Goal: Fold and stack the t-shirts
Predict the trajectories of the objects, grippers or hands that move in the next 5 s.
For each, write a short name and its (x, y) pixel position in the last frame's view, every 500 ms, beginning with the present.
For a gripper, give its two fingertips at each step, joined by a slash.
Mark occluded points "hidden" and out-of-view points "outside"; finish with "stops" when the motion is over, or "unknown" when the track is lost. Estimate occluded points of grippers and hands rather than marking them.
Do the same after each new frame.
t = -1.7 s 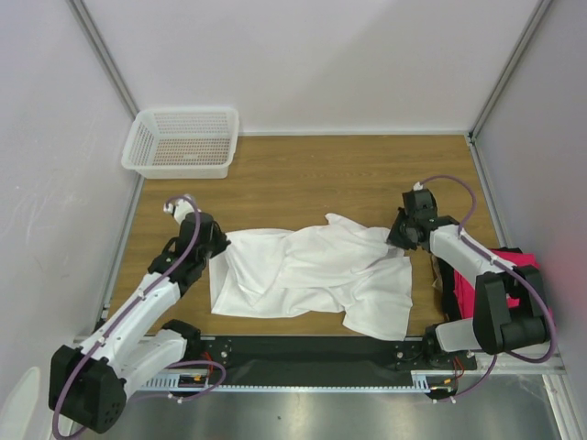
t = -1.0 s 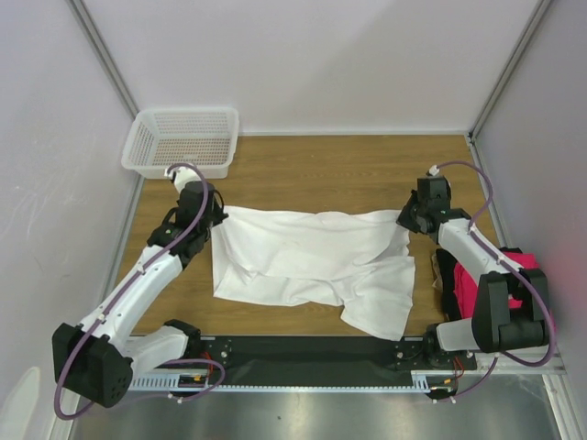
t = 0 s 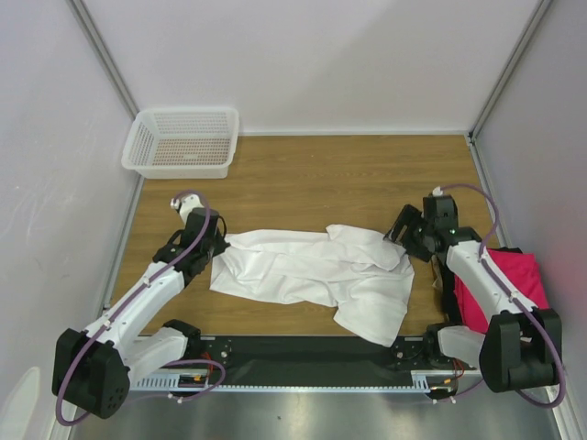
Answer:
white t-shirt: (320, 274) (320, 274) (320, 274) (321, 273) (321, 241) (332, 180) (321, 147) (314, 174) (319, 210) (325, 209) (324, 195)
robot's left gripper: (219, 240)/(219, 240) (221, 238)/(221, 238) (222, 238)/(222, 238) (222, 238)/(222, 238) (211, 187)/(211, 187) (197, 134)/(197, 134) (166, 111)/(166, 111) (129, 113)/(129, 113) (153, 131)/(153, 131) (174, 144)/(174, 144) (180, 128)/(180, 128)
robot's right gripper: (385, 238)/(406, 251) (380, 233)/(400, 242) (378, 235)/(393, 241) (387, 229)/(387, 229) (401, 180)/(401, 180) (442, 111)/(442, 111) (477, 67)/(477, 67) (496, 102)/(496, 102) (489, 147)/(489, 147) (478, 153)/(478, 153) (464, 130)/(464, 130)

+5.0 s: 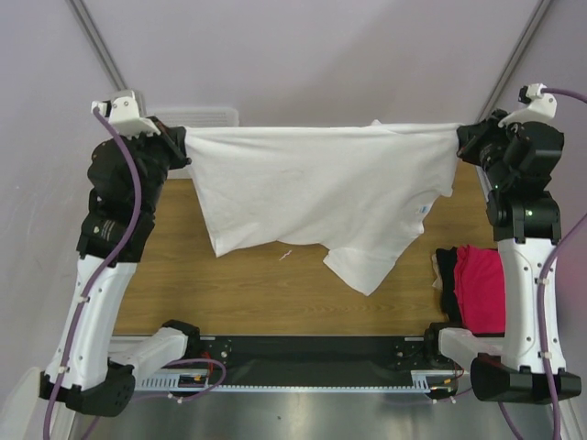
white t-shirt: (324, 194) (323, 175) (326, 184) (322, 244) (325, 265) (327, 253) (327, 243) (327, 233) stops
robot's left gripper: (180, 127)/(180, 127) (174, 121)/(174, 121) (144, 145)/(144, 145) (119, 193)/(119, 193) (189, 195)/(189, 195) (221, 183)/(221, 183) (232, 168)/(232, 168) (232, 161)/(232, 161) (234, 166)/(234, 166) (213, 152)/(242, 147) (223, 248)/(242, 241)
robot's right gripper: (463, 128)/(463, 128) (466, 106)/(466, 106) (502, 124)/(502, 124) (517, 177)/(517, 177) (463, 186)/(463, 186) (439, 190)/(439, 190) (427, 171)/(427, 171) (419, 160)/(419, 160) (416, 151)/(416, 151) (407, 135)/(434, 144) (402, 210)/(427, 223)

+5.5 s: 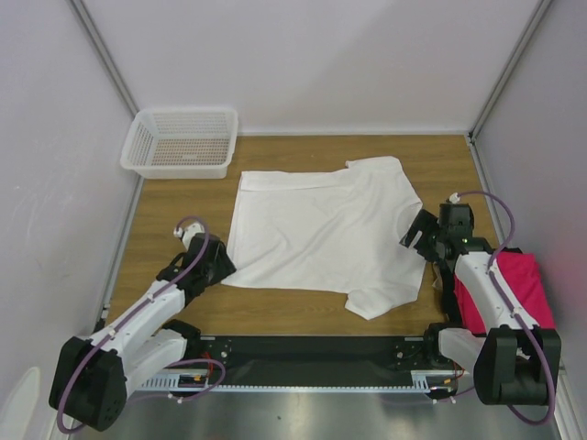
robot's left gripper: (217, 273)/(232, 265) (217, 281)/(225, 275) (217, 282)/(217, 282) (209, 285)/(216, 280) (223, 274)/(233, 269) (218, 286)/(229, 280) (220, 286)/(221, 285) (217, 295)/(217, 295) (207, 293)/(224, 282) (210, 239)/(232, 225) (212, 217)/(228, 201)
robot's right gripper: (401, 242)/(425, 256) (396, 267)/(415, 281) (411, 276)/(412, 277) (406, 267)/(425, 282) (386, 244)/(408, 256) (379, 246)/(402, 257) (378, 245)/(400, 256) (380, 249)/(403, 259) (388, 270)/(409, 281) (394, 277)/(407, 287) (393, 230)/(414, 246)

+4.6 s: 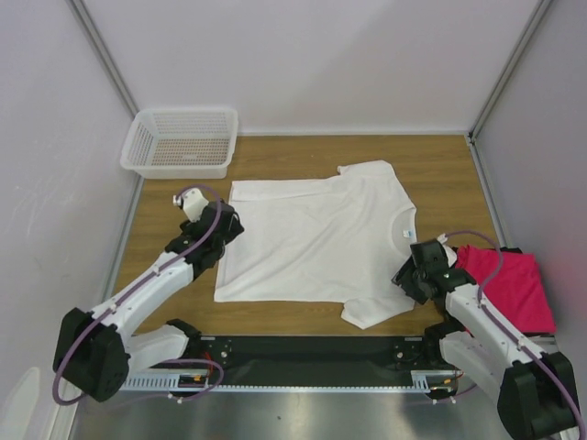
robot's left gripper: (211, 236)/(232, 222) (217, 215)/(230, 197) (235, 203)/(243, 183) (232, 204)/(237, 186) (236, 195)/(240, 183) (234, 182)/(237, 172) (236, 184)/(242, 171) (223, 198)/(236, 183) (222, 215)/(237, 203) (226, 201)/(240, 183) (235, 207)/(241, 187)
robot's right gripper: (394, 281)/(407, 291) (393, 209)/(415, 225) (425, 175)/(443, 194) (430, 175)/(446, 195) (429, 177)/(445, 197) (428, 178)/(443, 198) (428, 176)/(442, 196) (426, 175)/(440, 195) (425, 177)/(439, 197) (424, 177)/(438, 196) (424, 171)/(439, 190)

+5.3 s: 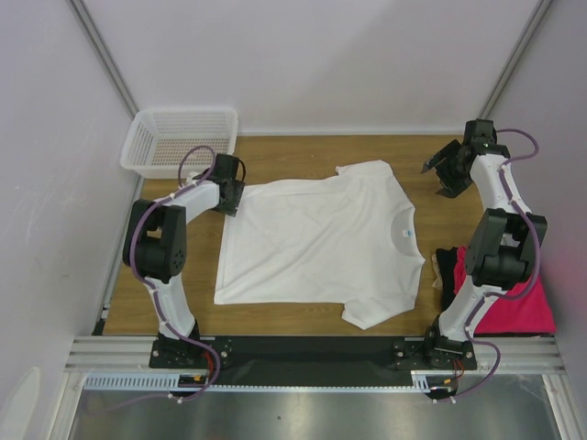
white t-shirt: (323, 244) (323, 244) (323, 244) (323, 244) (323, 245) (324, 246) (322, 256) (320, 269) stops
robot's left gripper: (235, 209)/(240, 193) (237, 204)/(239, 193) (233, 199)/(234, 194) (233, 196)/(233, 196) (237, 195)/(237, 195) (234, 208)/(234, 208) (227, 217)/(227, 217) (224, 225)/(224, 225) stops
robot's right gripper: (424, 173)/(438, 192) (424, 175)/(438, 194) (424, 175)/(438, 194) (422, 174)/(436, 192) (399, 156)/(413, 172) (370, 169)/(384, 183) (380, 197)/(395, 211) (386, 196)/(405, 208) (379, 192)/(399, 196) (380, 202)/(397, 204) (385, 206)/(394, 206)

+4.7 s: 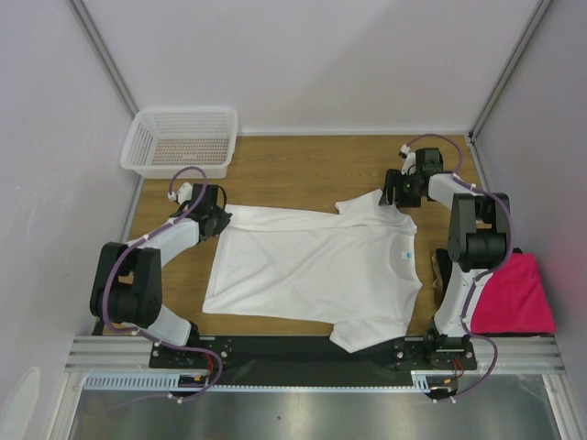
white t-shirt: (320, 269) (320, 268) (334, 226) (332, 178) (322, 157) (322, 181) (322, 204) (330, 223) (333, 234) (329, 252) (326, 249)
robot's left gripper: (226, 222)/(226, 222) (224, 221)/(224, 221) (220, 178)/(220, 178) (208, 137)/(208, 137) (180, 118)/(180, 118) (173, 146)/(173, 146) (154, 166)/(154, 166) (136, 158)/(136, 158) (136, 154)/(136, 154) (170, 187)/(170, 187) (195, 181)/(195, 181)
robot's right gripper: (380, 204)/(396, 205) (392, 206)/(392, 206) (415, 146)/(415, 146) (434, 100)/(434, 100) (458, 90)/(458, 90) (464, 115)/(464, 115) (472, 145)/(472, 145) (499, 163)/(499, 163) (515, 183)/(515, 183) (469, 208)/(469, 208) (448, 192)/(448, 192)

